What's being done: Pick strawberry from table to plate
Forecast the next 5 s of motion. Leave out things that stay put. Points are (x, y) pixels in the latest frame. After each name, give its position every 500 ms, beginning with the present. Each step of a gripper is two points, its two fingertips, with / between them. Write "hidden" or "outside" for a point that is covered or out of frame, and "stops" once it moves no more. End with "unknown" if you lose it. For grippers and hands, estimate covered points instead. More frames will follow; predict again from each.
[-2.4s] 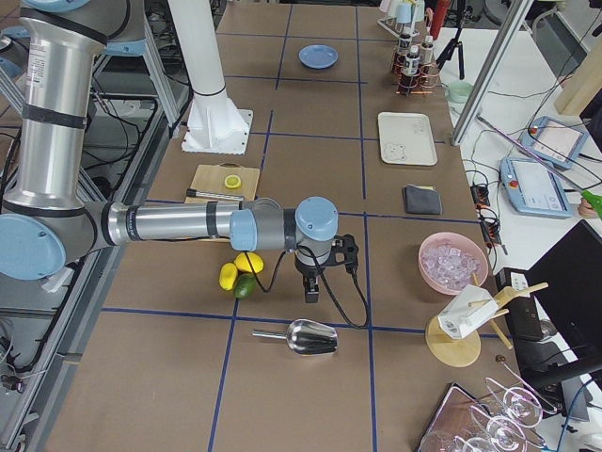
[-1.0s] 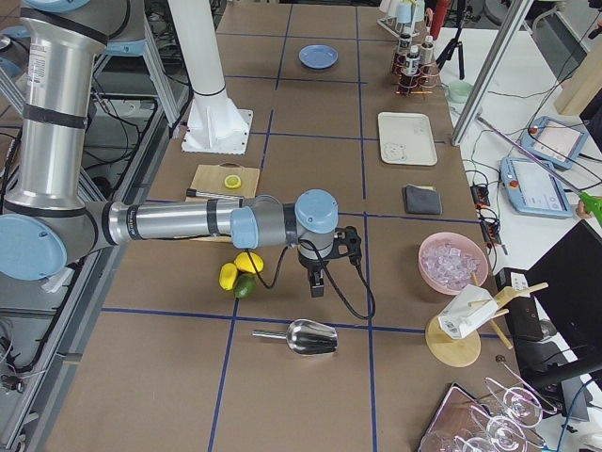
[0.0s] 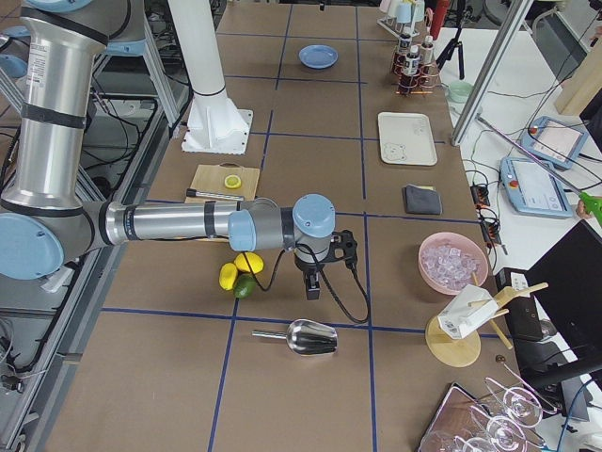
blue plate: (318, 56) (318, 56) (318, 56) (318, 56) (317, 57) (315, 57) (314, 59) (324, 67) (320, 94) (314, 121) (314, 132)
robot's left gripper: (327, 7)/(320, 12) (325, 25)/(318, 30) (321, 44)/(313, 49) (320, 48)/(315, 52) (318, 50)/(315, 53) (317, 51)/(316, 52) (318, 52)/(318, 52) (322, 66)/(322, 66) (308, 108)/(308, 108) (307, 123)/(307, 123) (310, 123)/(310, 123)

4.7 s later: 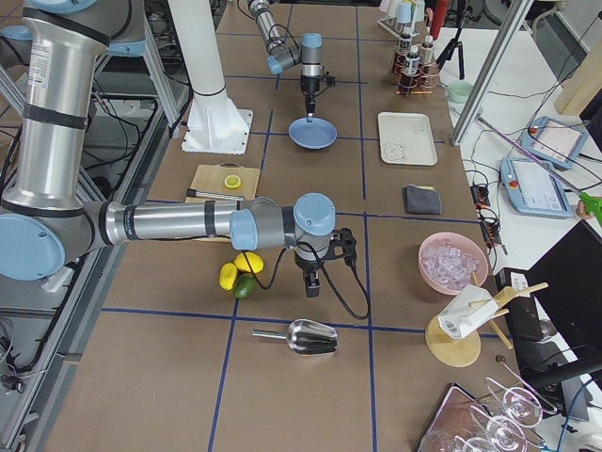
robot's left gripper: (308, 123)/(308, 123) (311, 122)/(311, 123) (311, 121)/(311, 121) (310, 120)/(311, 121) (310, 114)/(312, 116) (313, 101)/(314, 103) (314, 99)/(316, 100) stops
robot's right gripper: (305, 260)/(310, 290) (305, 260)/(310, 290) (305, 260)/(310, 290) (305, 260)/(310, 290) (304, 257)/(309, 286) (309, 242)/(310, 268) (310, 242)/(309, 266) (313, 243)/(312, 266) (314, 246)/(314, 263) (315, 242)/(315, 250) (324, 192)/(322, 200)

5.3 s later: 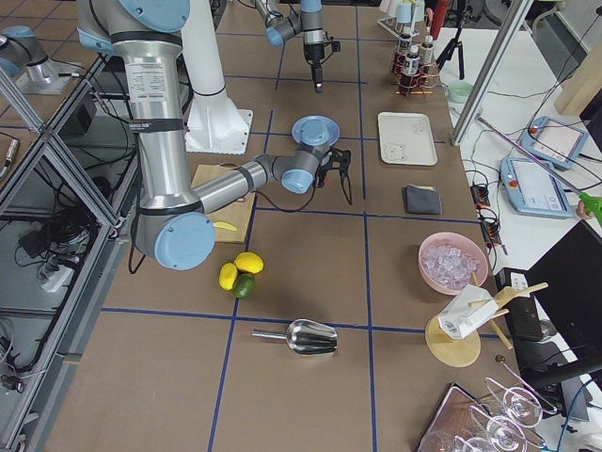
robot's left gripper: (317, 91)/(318, 93) (318, 81)/(319, 83) (323, 67)/(323, 69) (324, 65)/(324, 67) (324, 65)/(324, 68) (324, 65)/(324, 68) (324, 65)/(324, 67) (327, 54)/(325, 57) (332, 27)/(328, 31) outside/(337, 5) outside
robot's right gripper: (321, 161)/(319, 168) (313, 128)/(311, 134) (314, 129)/(312, 134) (314, 134)/(312, 139) (315, 134)/(312, 140) (317, 124)/(311, 139) (321, 118)/(314, 134) (317, 152)/(315, 170) (325, 205)/(328, 229) (325, 264)/(333, 295) (316, 275)/(324, 307)

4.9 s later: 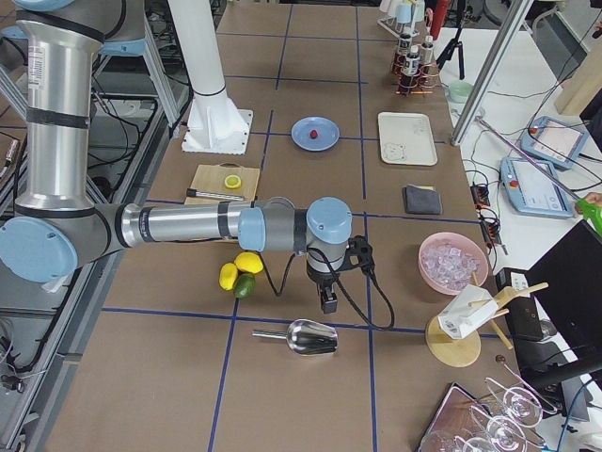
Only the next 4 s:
robot's left gripper: outside outside outside outside/(322, 0) outside/(323, 0) outside stops
robot's right gripper: (317, 274)/(326, 306) (315, 273)/(321, 305) (313, 272)/(319, 304) (313, 267)/(318, 298) stops

